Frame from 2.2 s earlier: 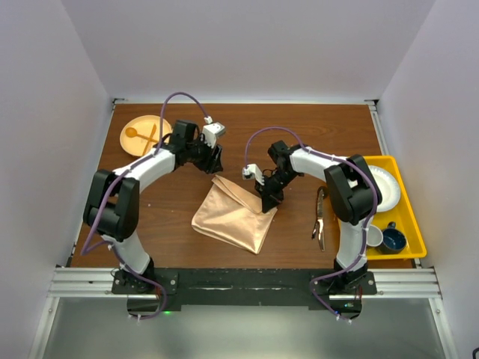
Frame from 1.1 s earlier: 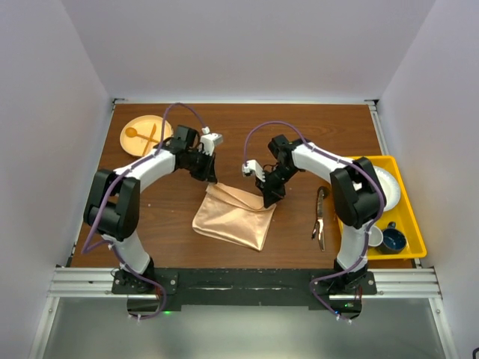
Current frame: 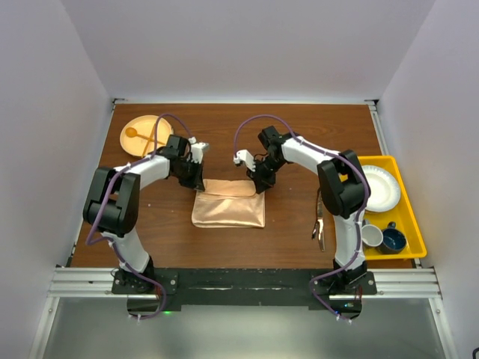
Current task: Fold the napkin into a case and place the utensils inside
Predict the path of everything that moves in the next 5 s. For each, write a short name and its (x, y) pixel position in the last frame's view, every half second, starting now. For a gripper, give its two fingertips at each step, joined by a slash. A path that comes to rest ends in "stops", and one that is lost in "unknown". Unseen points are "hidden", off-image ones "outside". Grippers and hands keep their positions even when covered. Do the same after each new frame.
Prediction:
peach satin napkin: (229, 203) (228, 203) (224, 208) (222, 211) (222, 208) (223, 205) (223, 203) (223, 203) (224, 203) stops
robot's left gripper: (203, 189)/(203, 189) (202, 185)/(202, 185) (199, 187)/(199, 187) (191, 187)/(196, 189) (220, 205)/(221, 212) (230, 214)/(230, 216) (232, 213)/(232, 213) (233, 211)/(233, 212) (211, 169)/(218, 179) (205, 162)/(211, 164) (226, 167)/(231, 166)
robot's right gripper: (258, 192)/(258, 192) (257, 193)/(257, 193) (254, 197)/(254, 197) (253, 206)/(253, 206) (249, 198)/(249, 198) (250, 198)/(250, 198) (250, 201)/(250, 201) (249, 202)/(249, 202) (252, 202)/(252, 202) (257, 195)/(257, 195) (258, 193)/(258, 193)

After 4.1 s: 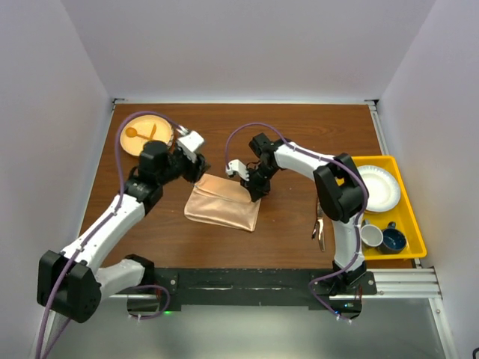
robot's left gripper: (201, 156)/(210, 165) (212, 164)/(216, 165) (230, 168)/(236, 166) (225, 177)/(233, 171) (225, 170)/(230, 166) (215, 186)/(221, 180) (237, 171)/(243, 167) (244, 176)/(246, 175) (255, 174)/(255, 173) (253, 179)/(253, 179) (253, 179)/(253, 179)
robot's right gripper: (254, 200)/(254, 200) (258, 194)/(258, 194) (259, 193)/(259, 193) (259, 193)/(259, 193) (259, 192)/(259, 192) (259, 193)/(259, 193) (259, 192)/(259, 192) (259, 192)/(259, 192) (259, 192)/(259, 192) (259, 193)/(259, 192) (260, 189)/(259, 181)

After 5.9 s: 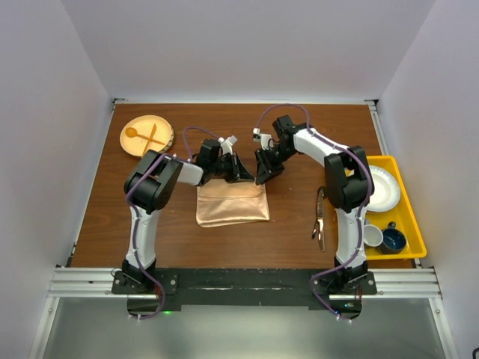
robot's left gripper: (253, 179)/(253, 179) (253, 179)/(253, 179) (253, 179)/(253, 179) (253, 179)/(254, 178) (262, 177)/(262, 177) (263, 178)/(263, 178) (263, 178)/(263, 178) (263, 178)/(264, 177) (253, 179)/(258, 177) (231, 179)/(236, 175) (226, 174)/(226, 174)
robot's right gripper: (256, 184)/(260, 183) (260, 189)/(264, 189) (261, 188)/(262, 188) (263, 193)/(263, 193) (263, 193)/(263, 193) (263, 193)/(263, 193) (258, 179)/(263, 179) (260, 194)/(261, 194) stops

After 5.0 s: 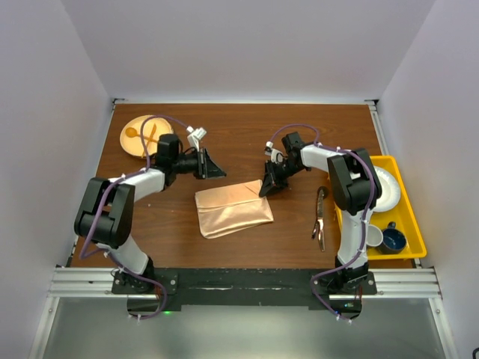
peach satin napkin: (233, 208) (233, 208) (236, 205) (238, 202) (239, 202) stops
robot's left gripper: (226, 174)/(226, 174) (222, 192)/(226, 196) (222, 217)/(223, 220) (222, 214)/(222, 215) (222, 214)/(222, 214) (225, 206)/(226, 212) (226, 212)/(227, 222) stops
robot's right gripper: (260, 196)/(261, 196) (260, 196)/(261, 196) (262, 193)/(263, 193) (265, 188)/(266, 187) (266, 187)/(268, 187) (267, 187)/(268, 187) (265, 187)/(268, 186) (268, 186)/(268, 186) (271, 184)/(271, 184) (273, 182)/(273, 182) (276, 182)/(276, 182)

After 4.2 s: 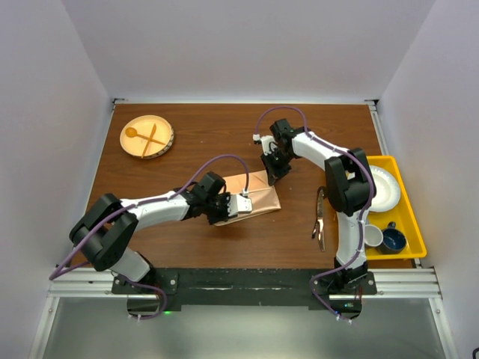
peach satin napkin: (243, 197) (242, 199) (240, 200) (239, 201) (239, 202) (239, 201) (239, 201) (237, 201) (234, 199) stops
robot's left gripper: (226, 214)/(226, 219) (225, 212)/(225, 220) (228, 202)/(229, 214) (220, 189)/(224, 196) (227, 189)/(230, 200) (259, 213)/(258, 225) (258, 217)/(258, 217) (253, 211)/(253, 211) (252, 198)/(252, 198) (247, 199)/(247, 199) (246, 199)/(246, 199)
robot's right gripper: (271, 184)/(271, 184) (275, 182)/(275, 182) (274, 175)/(277, 173) (260, 174)/(263, 173) (265, 191)/(268, 190) (265, 191)/(268, 190) (265, 192)/(267, 191) (264, 196)/(266, 194) (264, 196)/(266, 194) (262, 197)/(266, 194) (263, 190)/(270, 186)

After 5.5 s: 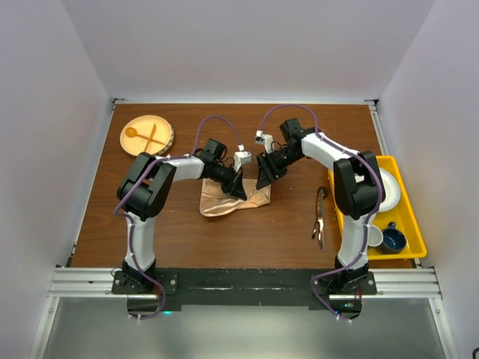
robot's left gripper: (246, 198)/(246, 198) (246, 198)/(246, 198) (239, 190)/(242, 194) (236, 179)/(242, 193) (235, 190)/(237, 203) (232, 194)/(234, 205) (233, 205)/(233, 205) (235, 215)/(235, 215) (238, 214)/(238, 214) (241, 198)/(241, 198) (238, 197)/(238, 197)
robot's right gripper: (257, 188)/(263, 184) (253, 193)/(257, 190) (257, 191)/(257, 191) (257, 189)/(257, 189) (258, 187)/(258, 187) (258, 187)/(258, 187) (259, 188)/(259, 188) (258, 189)/(261, 188) (251, 185)/(252, 184) (253, 193)/(254, 193) (254, 193)/(254, 192)

